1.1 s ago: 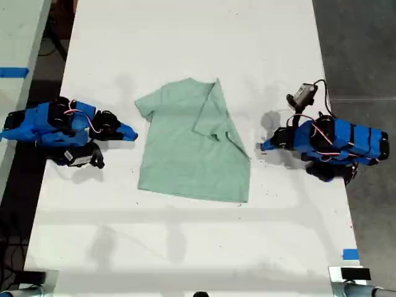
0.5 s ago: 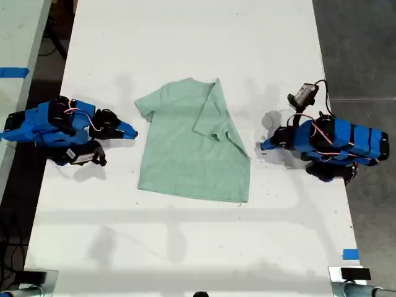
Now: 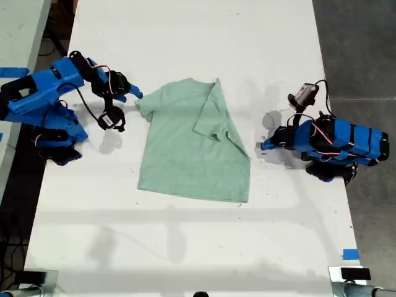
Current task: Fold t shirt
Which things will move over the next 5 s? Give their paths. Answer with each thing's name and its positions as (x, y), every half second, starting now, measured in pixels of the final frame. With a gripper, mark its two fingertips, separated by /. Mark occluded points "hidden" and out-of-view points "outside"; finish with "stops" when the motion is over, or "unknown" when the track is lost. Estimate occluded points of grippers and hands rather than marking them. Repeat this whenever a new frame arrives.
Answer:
robot's left gripper: (133, 95)/(142, 93) (141, 98)/(150, 97) (149, 92)/(149, 92) (192, 108)/(194, 108) (168, 76)/(168, 75) (135, 99)/(135, 99) (135, 123)/(136, 123) (135, 124)/(135, 123) (136, 132)/(136, 132) (136, 136)/(137, 135) (136, 139)/(138, 137)

